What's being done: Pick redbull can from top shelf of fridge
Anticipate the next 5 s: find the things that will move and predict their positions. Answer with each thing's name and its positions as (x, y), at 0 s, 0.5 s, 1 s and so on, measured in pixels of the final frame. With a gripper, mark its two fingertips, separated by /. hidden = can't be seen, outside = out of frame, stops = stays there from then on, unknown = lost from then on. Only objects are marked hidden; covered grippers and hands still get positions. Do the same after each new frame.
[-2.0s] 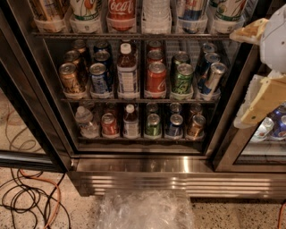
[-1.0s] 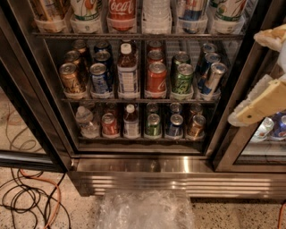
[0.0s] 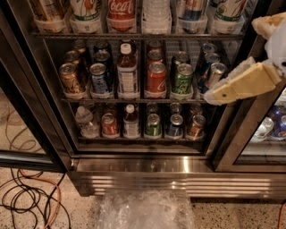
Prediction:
robot gripper with yellow fingers: (206, 98)/(253, 23) (204, 90)/(258, 16) (188, 85)/(252, 29) (187, 75)/(256, 22) (179, 68)/(252, 26) (167, 60)/(239, 27) (162, 57)/(234, 28) (160, 54)/(230, 27) (148, 50)/(215, 28) (142, 41)/(212, 19) (136, 32)/(208, 10)

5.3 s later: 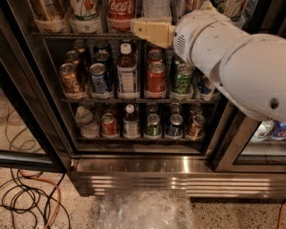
robot gripper with yellow fingers: (132, 26)/(206, 4) (136, 27)/(205, 4) (140, 27)/(204, 4) (144, 27)/(202, 4) (145, 28)/(209, 2) (148, 28)/(220, 0) (153, 26)/(221, 0) (156, 24)/(219, 0) (155, 24)/(221, 0) (155, 21)/(217, 0) (160, 16)/(212, 0)

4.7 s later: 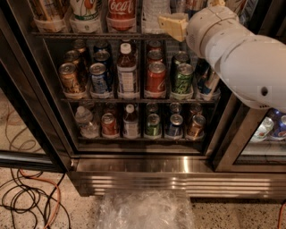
robot gripper with yellow fingers: (155, 20)/(215, 0) (158, 18)/(215, 0) (151, 25)/(225, 0) (156, 22)/(229, 0) (159, 18)/(221, 0) (161, 15)/(213, 0) (160, 15)/(212, 0) (157, 16)/(213, 0) (155, 16)/(212, 0) (157, 13)/(208, 0) (166, 8)/(204, 0)

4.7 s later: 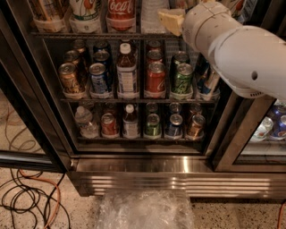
blue and silver Red Bull can: (192, 13) (191, 12) (190, 12) (190, 11) (190, 8) (190, 3) (189, 2) (191, 0) (198, 0) (205, 0) (210, 2)
robot gripper with yellow fingers: (158, 13)/(207, 0) (171, 6)/(203, 0) (175, 4)/(202, 0) (176, 4)/(202, 0) (177, 2)/(203, 0) (176, 0)/(203, 0) (176, 0)/(203, 0) (178, 0)/(205, 0) (185, 0)/(212, 0) (192, 0)/(220, 0) (196, 2)/(225, 0)

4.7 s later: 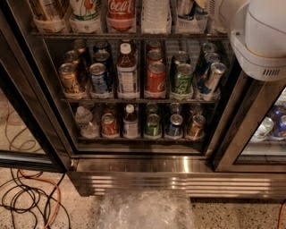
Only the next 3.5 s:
blue and silver Red Bull can: (208, 0) (212, 3) (216, 6) (216, 13) (207, 28) (198, 43) (196, 48) (171, 76)
robot gripper with yellow fingers: (195, 0)/(223, 0) (197, 3)/(226, 0) (200, 5)/(229, 0) (198, 13)/(228, 6) (190, 30)/(219, 22) (181, 48)/(211, 39) (179, 54)/(209, 44) (157, 82)/(185, 70)

